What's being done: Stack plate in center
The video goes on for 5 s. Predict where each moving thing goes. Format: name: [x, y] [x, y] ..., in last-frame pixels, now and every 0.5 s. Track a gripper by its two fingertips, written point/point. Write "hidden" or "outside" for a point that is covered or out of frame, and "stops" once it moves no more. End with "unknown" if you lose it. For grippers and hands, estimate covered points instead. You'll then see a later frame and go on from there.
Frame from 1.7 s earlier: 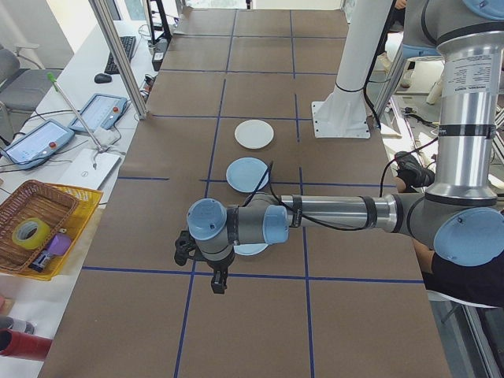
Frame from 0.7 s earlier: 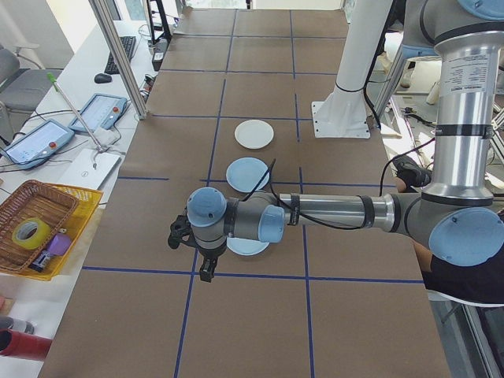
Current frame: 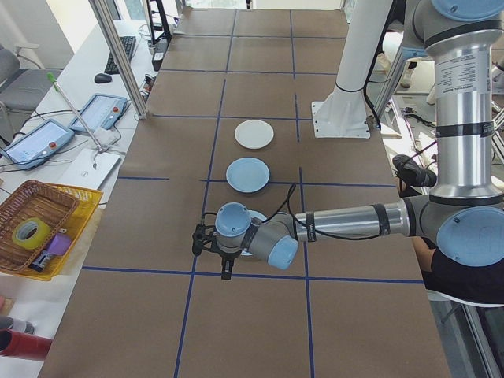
light blue plate: [248, 232] [248, 232] [248, 232] [248, 232] [248, 232] [248, 231] [249, 230] [247, 225] [245, 216] [242, 207] [244, 196]
black robot gripper: [226, 280]/[227, 272] [238, 276]/[239, 269] [241, 272]/[242, 265] [242, 269]/[243, 262] [243, 267]/[244, 260] [244, 266]/[244, 259] [245, 264]/[245, 259] [244, 260]/[245, 254] [242, 252]/[243, 247] [240, 245]/[241, 240] [243, 230]/[244, 225]

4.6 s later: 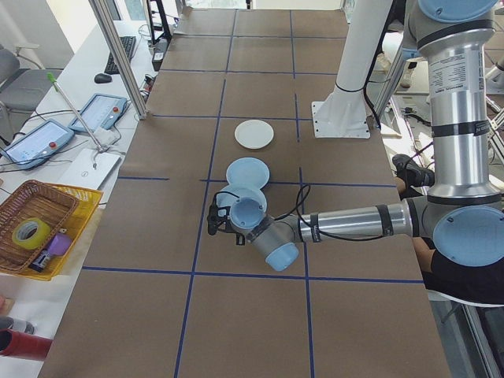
light blue plate: [242, 206] [244, 195] [246, 185] [248, 175] stops
black robot gripper: [240, 244]/[241, 239] [243, 228]/[244, 223] [247, 212]/[247, 207] [250, 196]/[251, 191] [253, 188]/[253, 183] [256, 166]/[256, 160] [259, 145]/[258, 140] [261, 150]/[260, 144] [260, 153]/[259, 148] [259, 150]/[258, 145] [259, 145]/[258, 142]

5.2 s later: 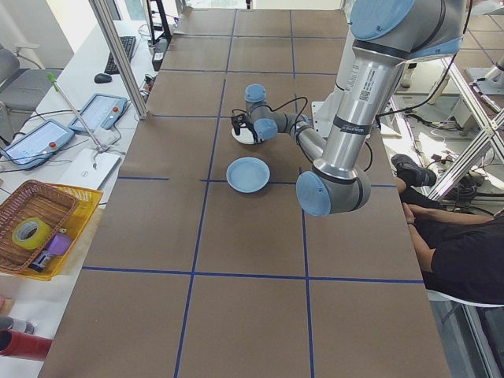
white plate: [250, 130] [249, 131] [248, 133] [247, 135] [248, 148] [248, 162] [248, 171] stops
black robot gripper: [258, 143]/[257, 140] [257, 146]/[256, 143] [255, 149]/[254, 145] [253, 152]/[253, 148] [251, 165]/[251, 161] [249, 179]/[249, 174] [244, 189]/[244, 184] [232, 193]/[234, 188] [221, 197]/[224, 192] [216, 218]/[220, 213] [215, 248]/[218, 242]

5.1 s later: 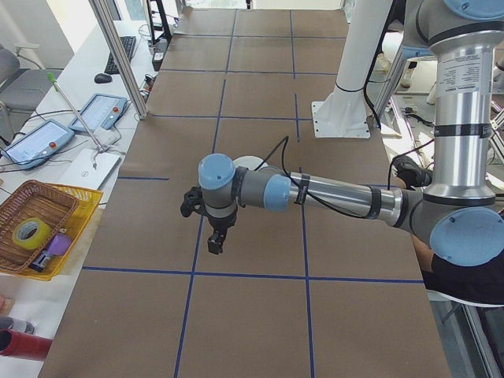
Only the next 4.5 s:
black robot gripper: [214, 254]/[218, 248] [225, 275]/[227, 268] [232, 289]/[234, 282] [235, 292]/[235, 284] stops

